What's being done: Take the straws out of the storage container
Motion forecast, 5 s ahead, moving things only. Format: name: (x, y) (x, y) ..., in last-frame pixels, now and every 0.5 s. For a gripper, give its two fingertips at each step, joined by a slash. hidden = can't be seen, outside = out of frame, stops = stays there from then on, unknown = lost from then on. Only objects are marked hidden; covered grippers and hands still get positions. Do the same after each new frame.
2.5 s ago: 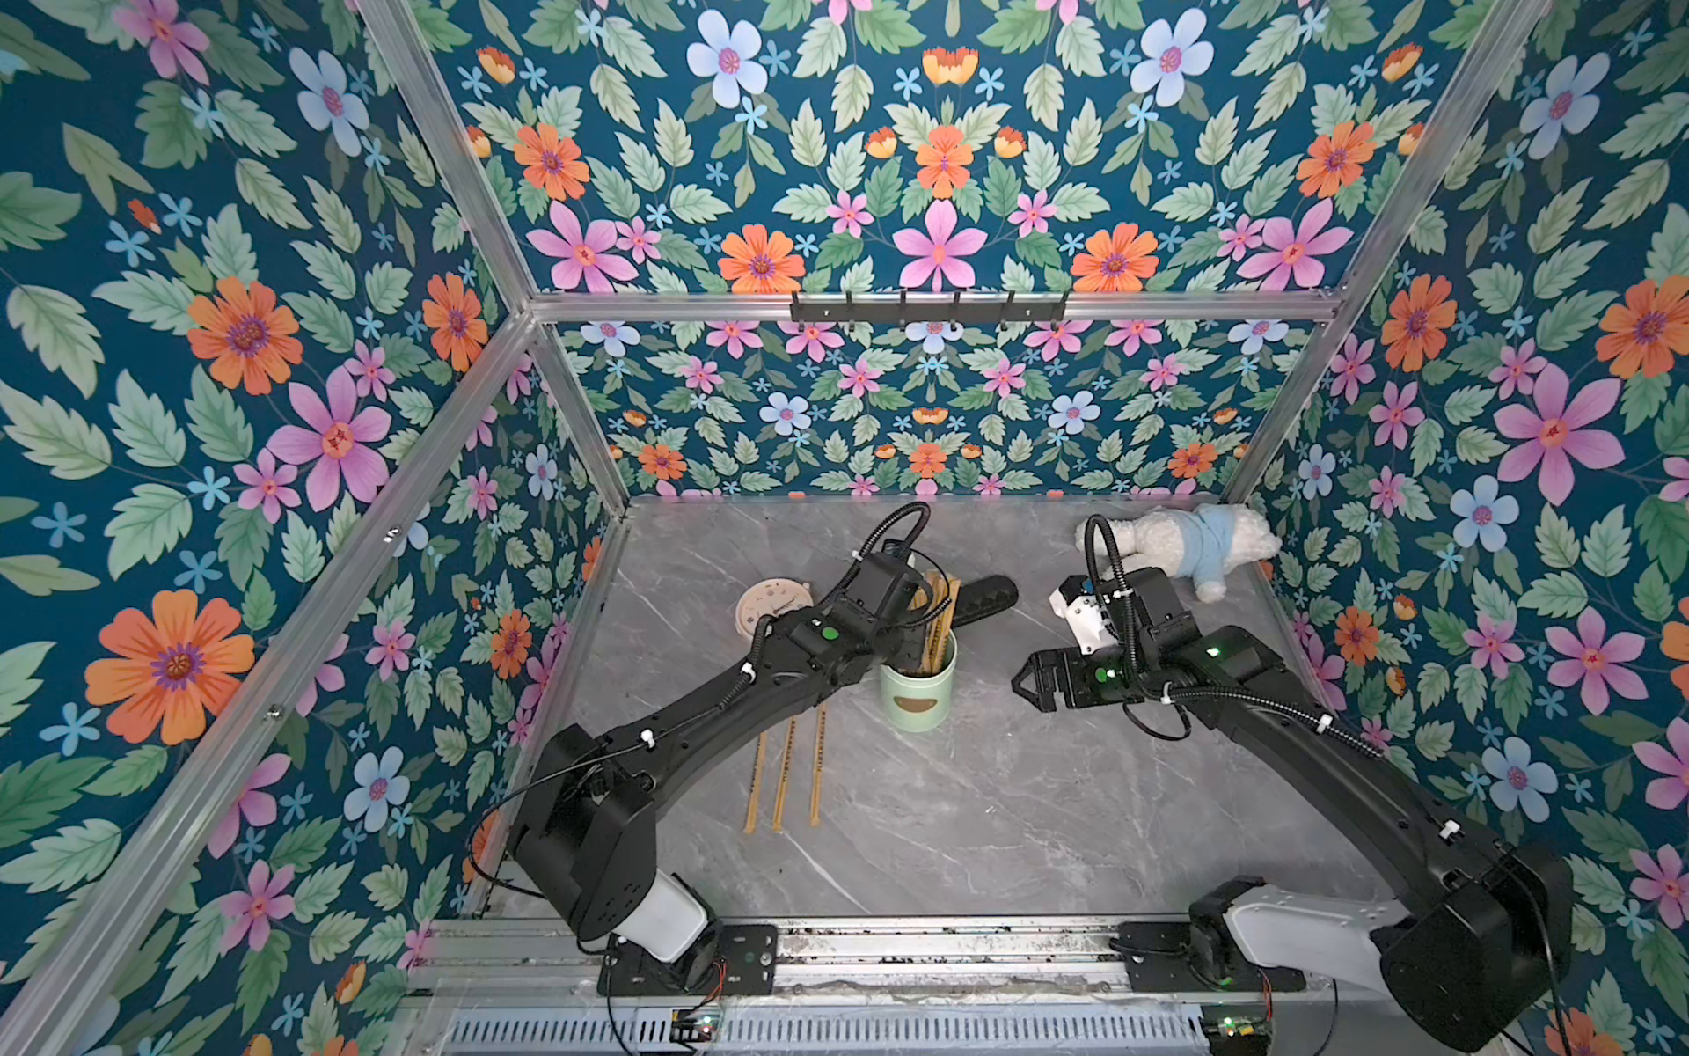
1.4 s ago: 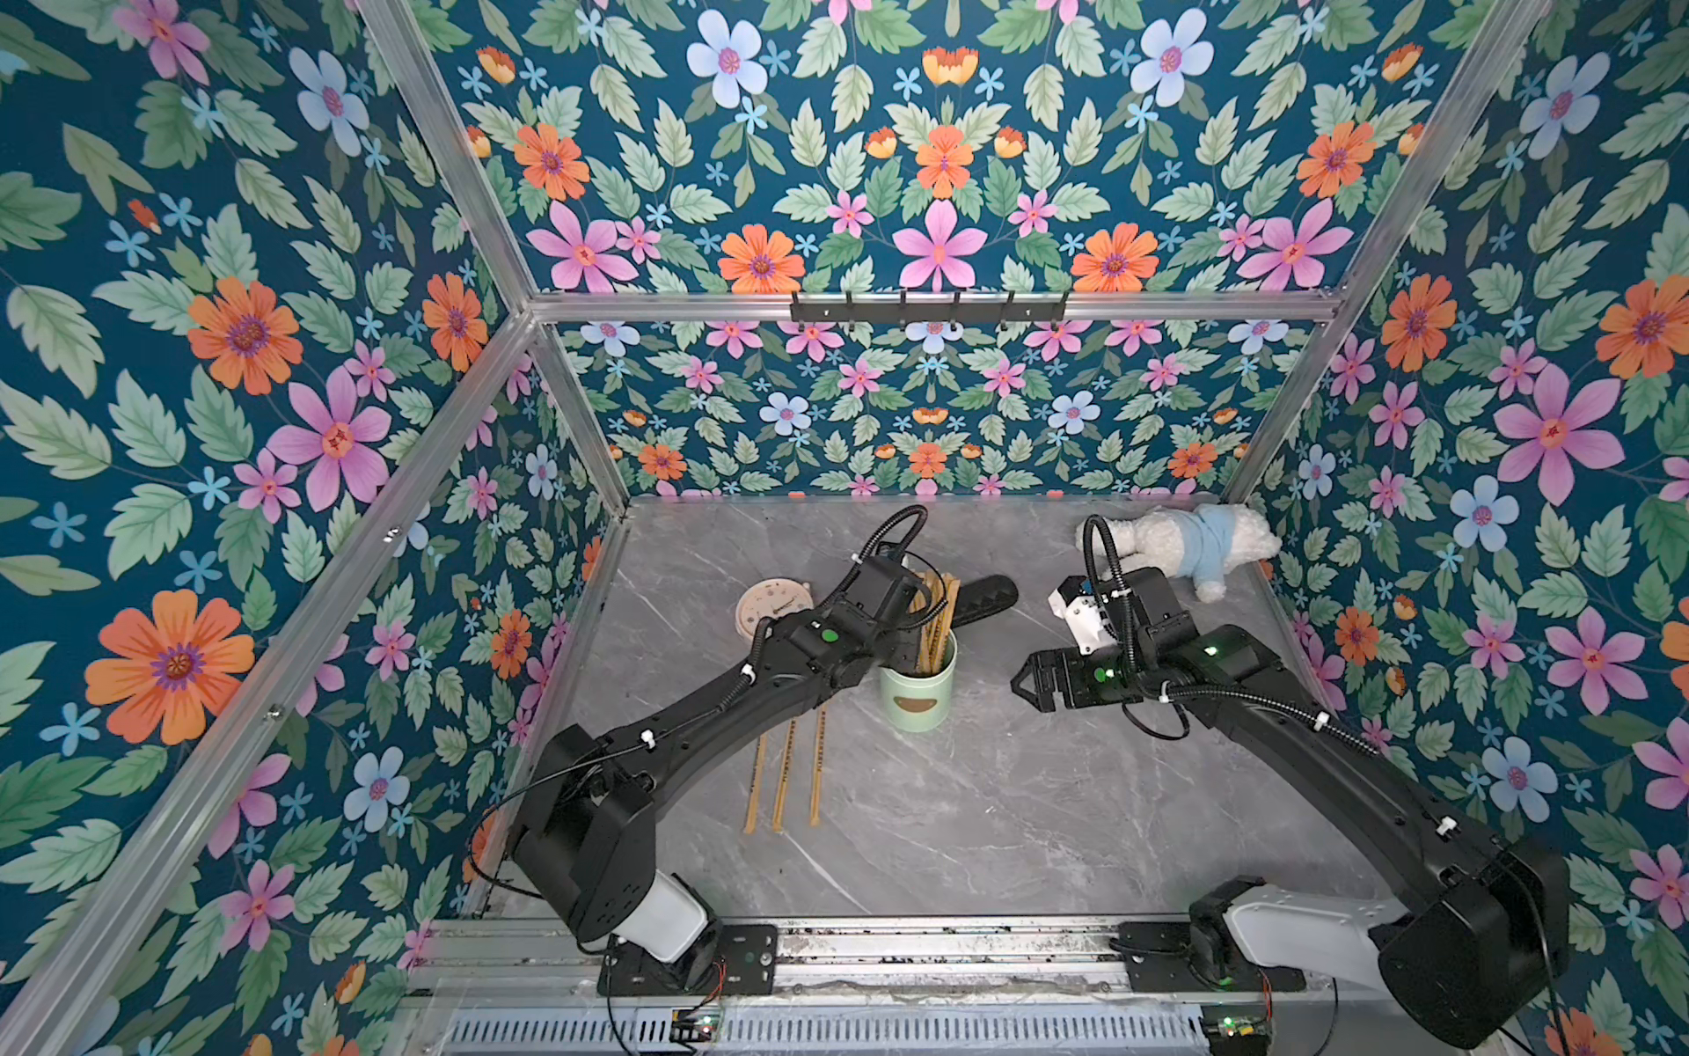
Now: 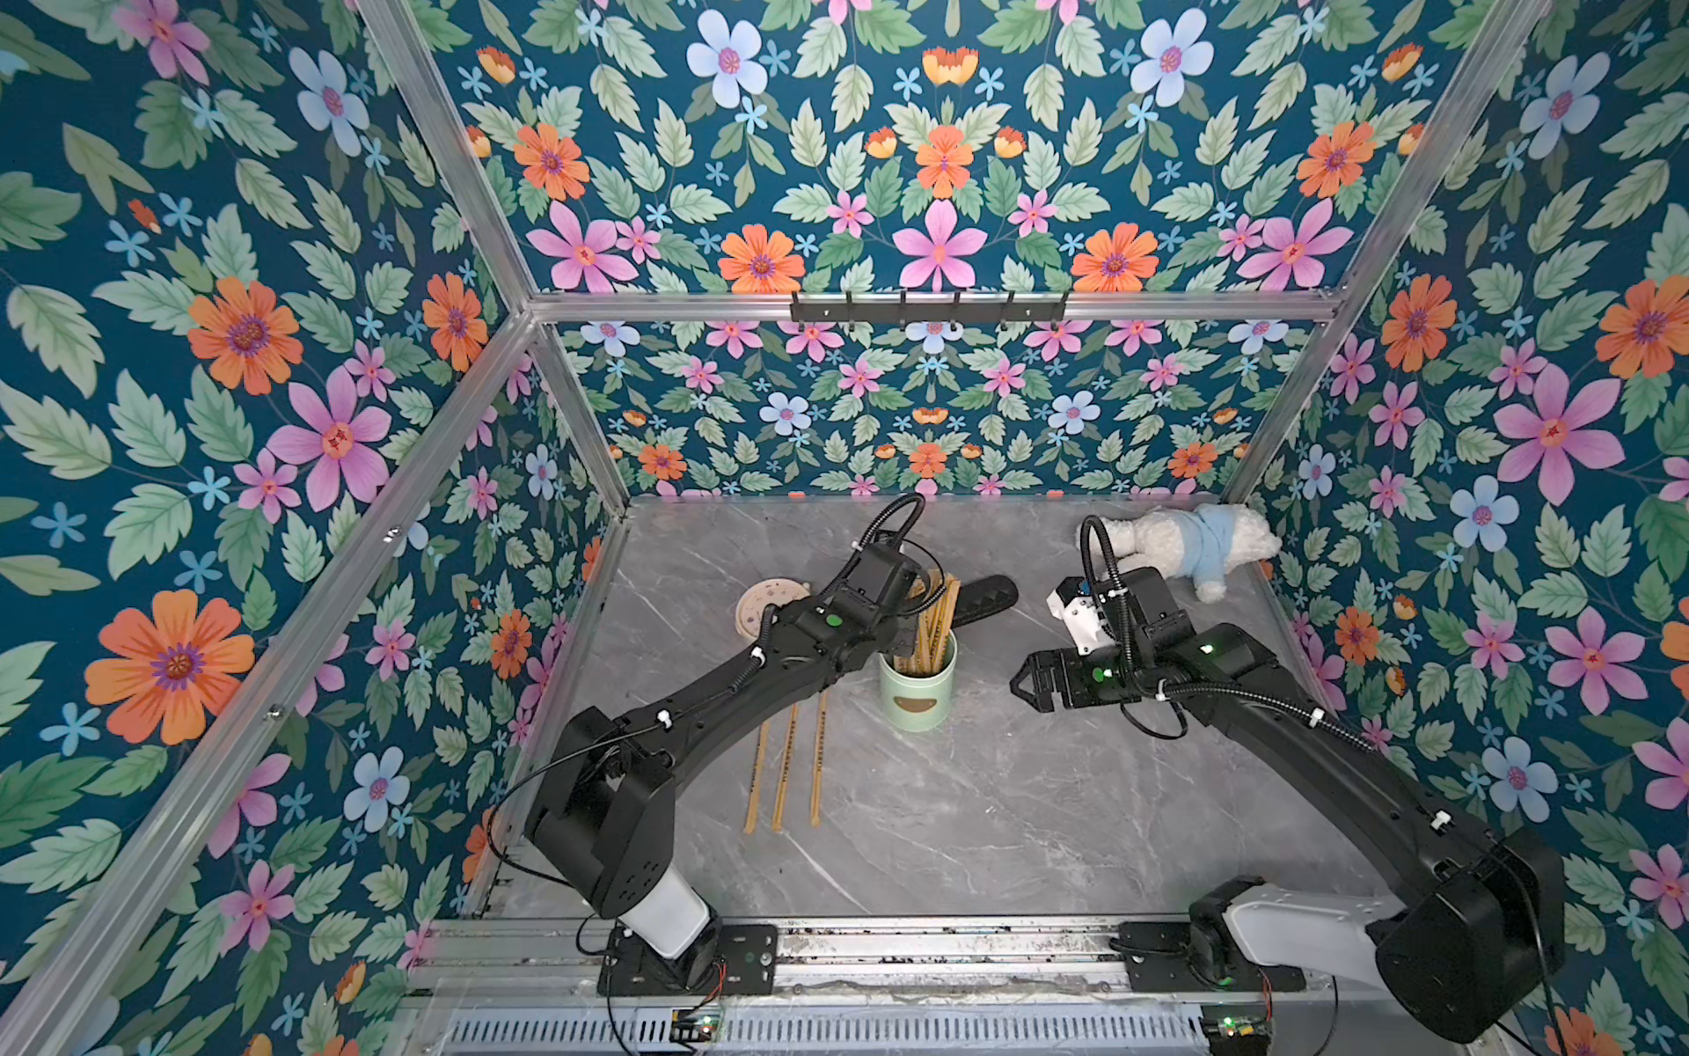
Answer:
brown paper-wrapped straw: (916, 636) (915, 633) (905, 622) (855, 595) (761, 647) (721, 715) (726, 752) stops
left gripper: (908, 626)/(913, 631) (905, 620)/(910, 626) (895, 610)/(900, 615) (848, 579)/(855, 581) (759, 606)/(767, 606) (723, 657)/(730, 657) (728, 692)/(736, 692) (728, 700)/(744, 700) (817, 651)/(829, 660) (885, 628)/(895, 641) (909, 622)/(918, 634)

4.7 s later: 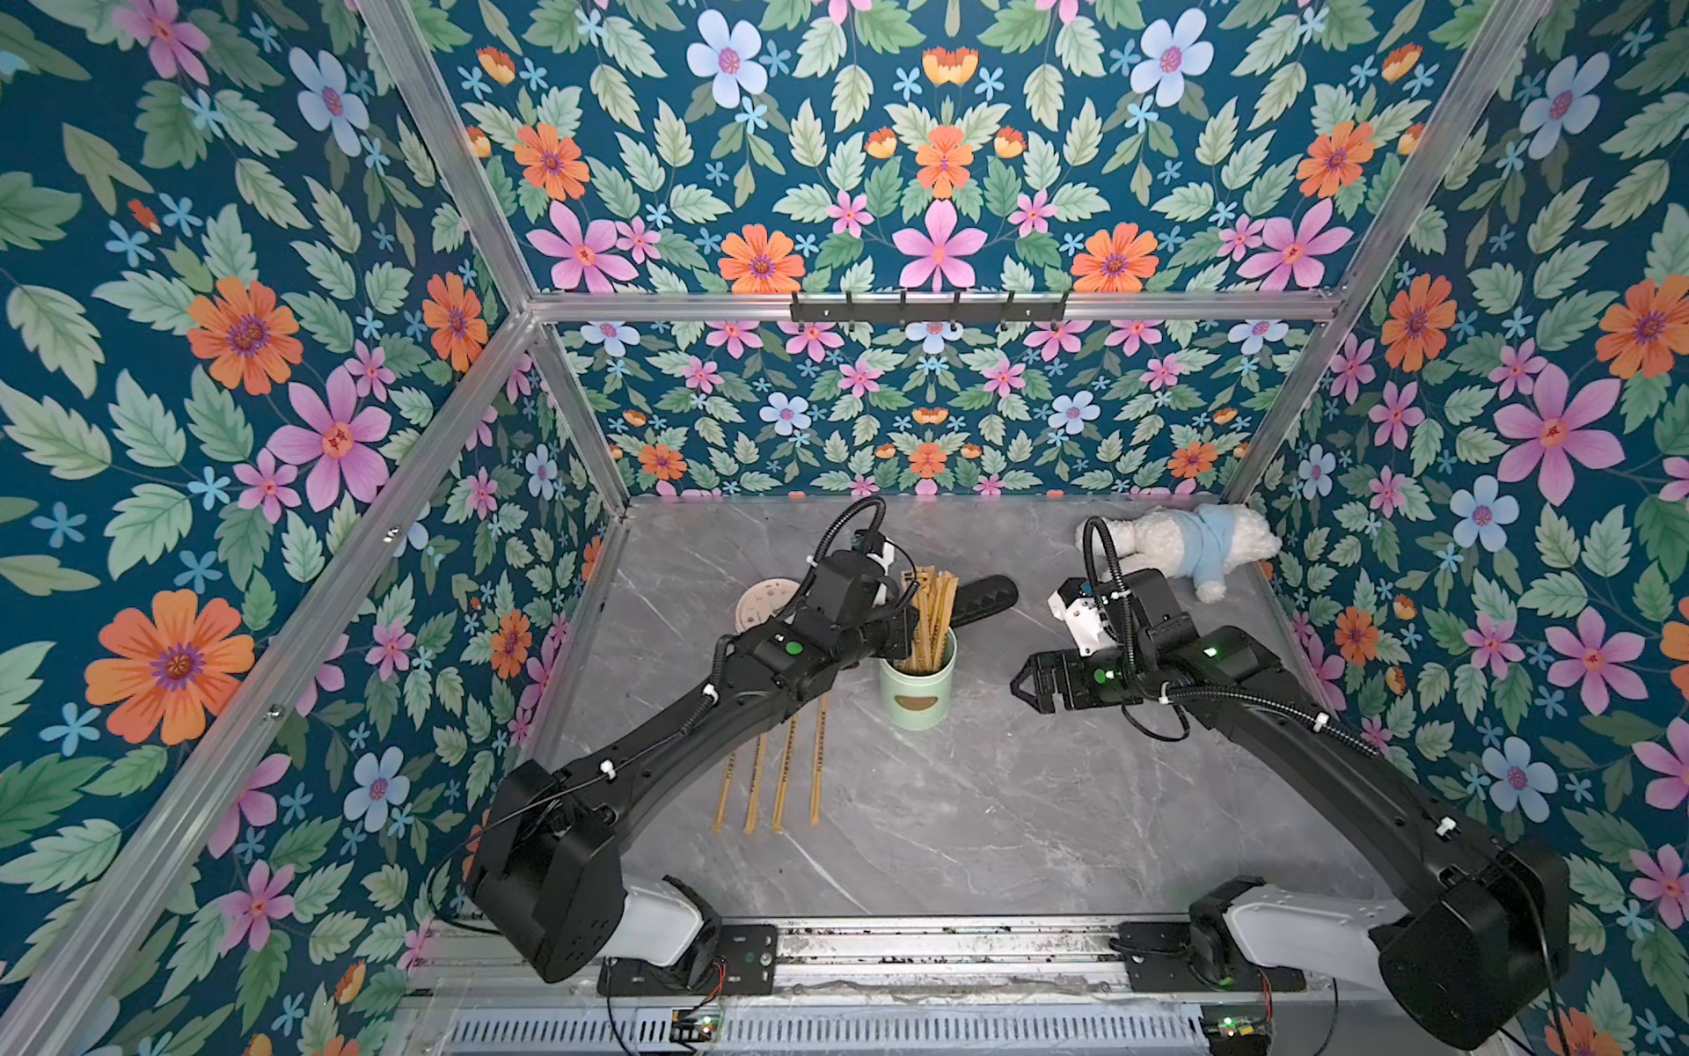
brown paper-wrapped straw: (916, 639) (916, 639) (915, 638) (914, 635) (896, 629) (846, 616) (805, 617) (826, 708) (840, 748) (850, 758) (850, 758)
left gripper: (903, 626)/(913, 639) (912, 620)/(920, 632) (913, 618)/(921, 627) (908, 618)/(915, 625) (888, 610)/(893, 615) (835, 587)/(842, 589) (793, 577)/(801, 577) (821, 647)/(829, 647) (836, 682)/(846, 682) (842, 692)/(858, 692) (833, 648)/(849, 645)

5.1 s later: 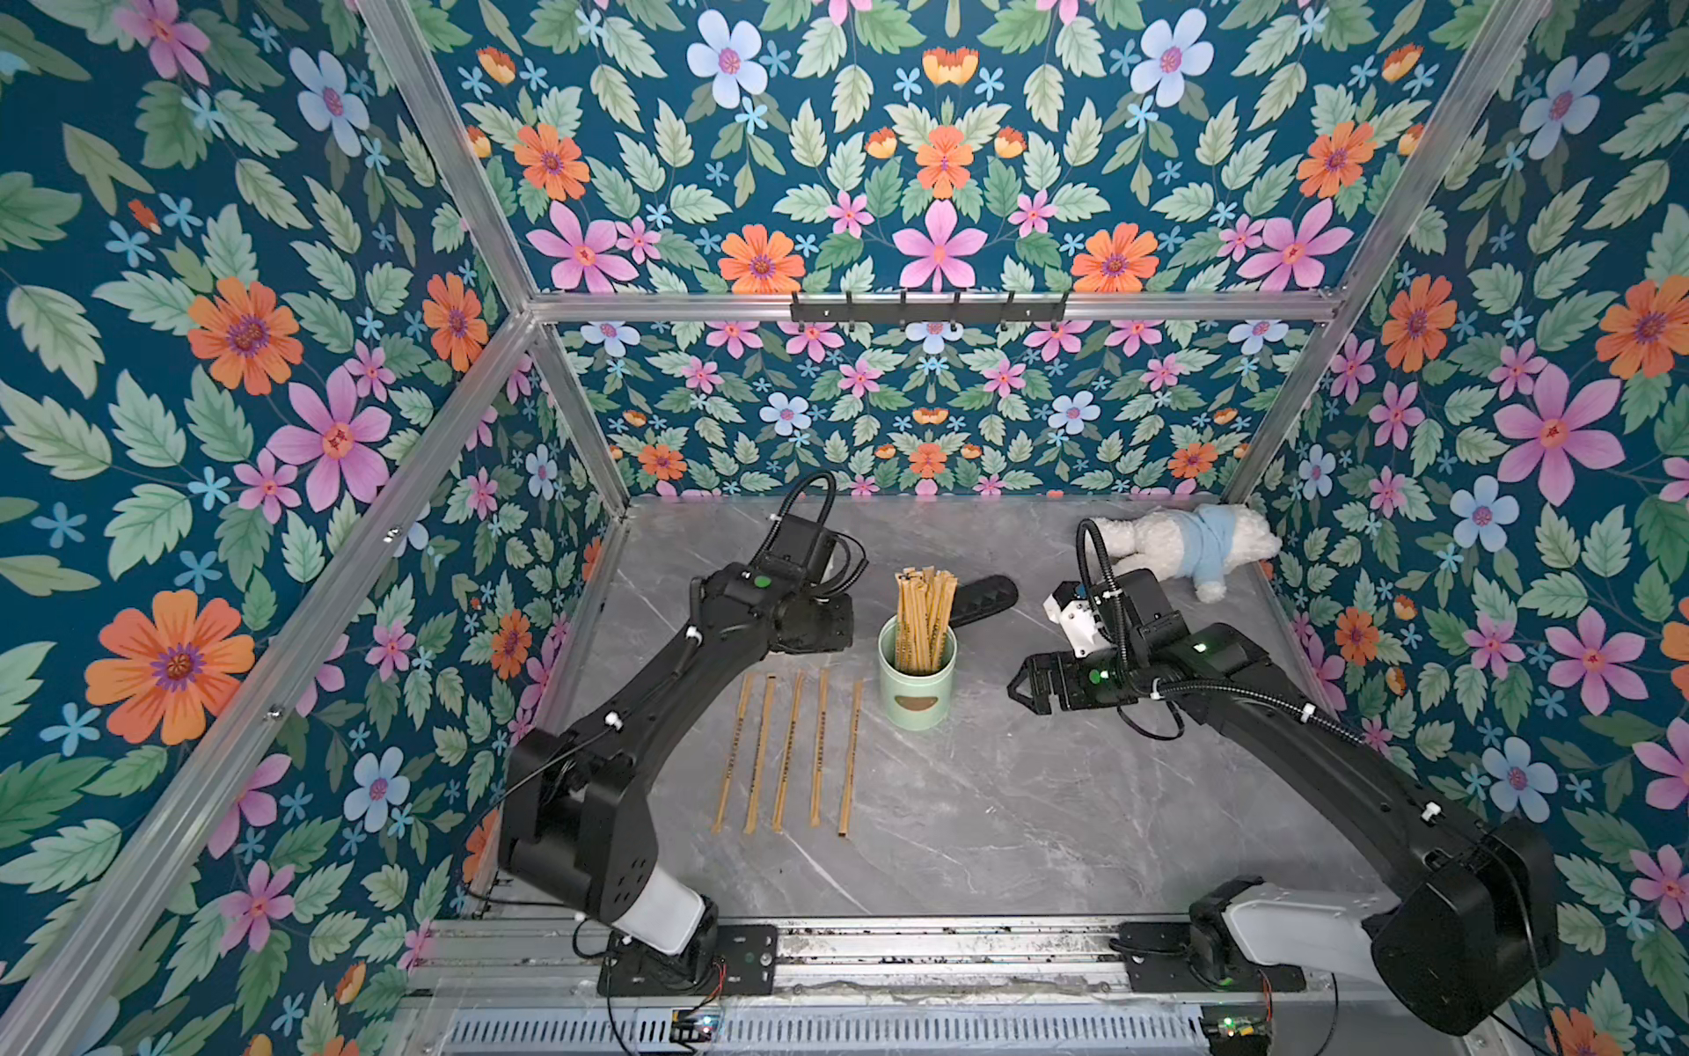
brown paper-wrapped straw: (918, 636) (918, 636) (918, 636) (918, 636) (918, 636) (918, 636) (910, 626) (895, 605) (811, 580) (719, 677) (703, 723)
left gripper: (831, 639)/(847, 636) (895, 610)/(905, 620) (897, 609)/(908, 619) (900, 610)/(911, 620) (902, 610)/(911, 620) (905, 610)/(911, 618) (903, 604)/(908, 609) (887, 586)/(892, 591) (805, 561)/(813, 562) (721, 621)/(729, 621) (705, 663)/(713, 663)

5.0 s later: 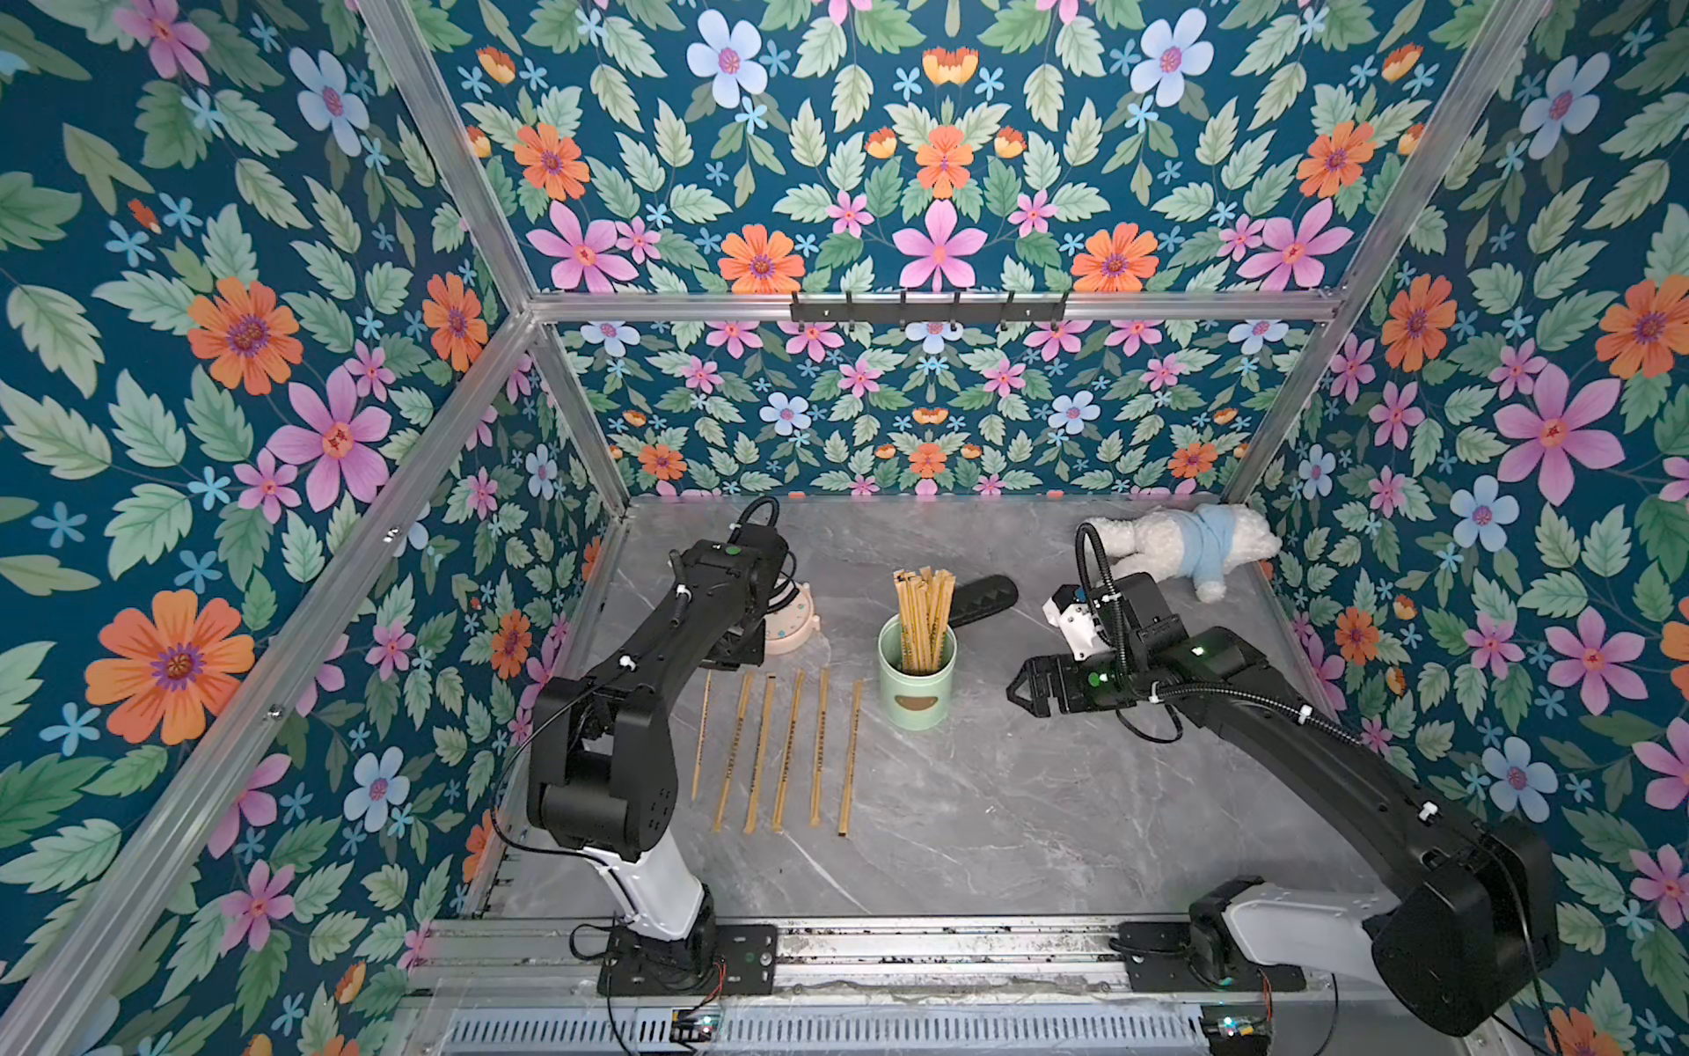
left gripper: (705, 665)/(713, 665) (706, 677)/(714, 677) (707, 684)/(715, 684) (710, 686)/(718, 686) (707, 686)/(723, 686) (735, 653)/(751, 654) (837, 632)/(851, 641) (882, 624)/(893, 637) (898, 618)/(908, 630) stops

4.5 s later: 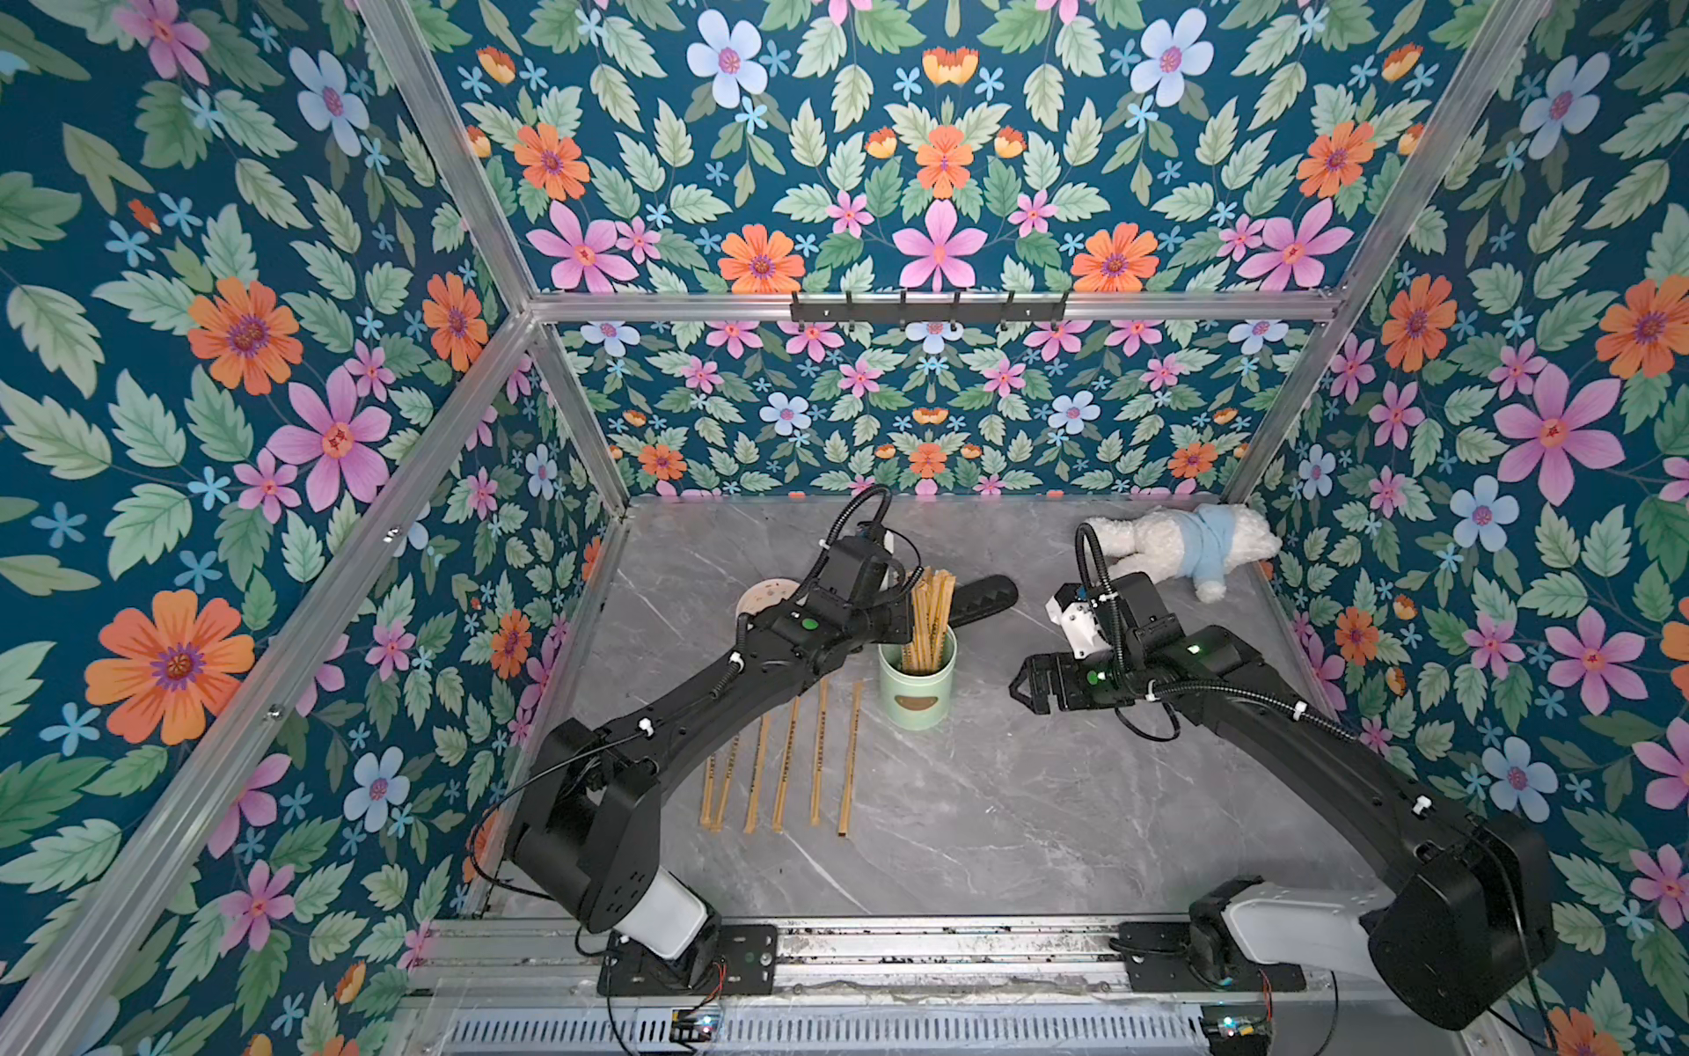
brown paper-wrapped straw: (913, 639) (911, 637) (907, 635) (898, 629) (881, 614) (835, 588) (757, 601) (694, 665) (687, 708) (690, 729) (693, 739)
left gripper: (903, 618)/(911, 626) (899, 618)/(906, 624) (893, 617)/(898, 622) (882, 609)/(887, 615) (867, 593)/(872, 598) (826, 569)/(833, 569) (753, 573)/(761, 573) (696, 612)/(704, 612) (692, 647)/(700, 647) (695, 668)/(703, 668) (697, 677)/(705, 677)

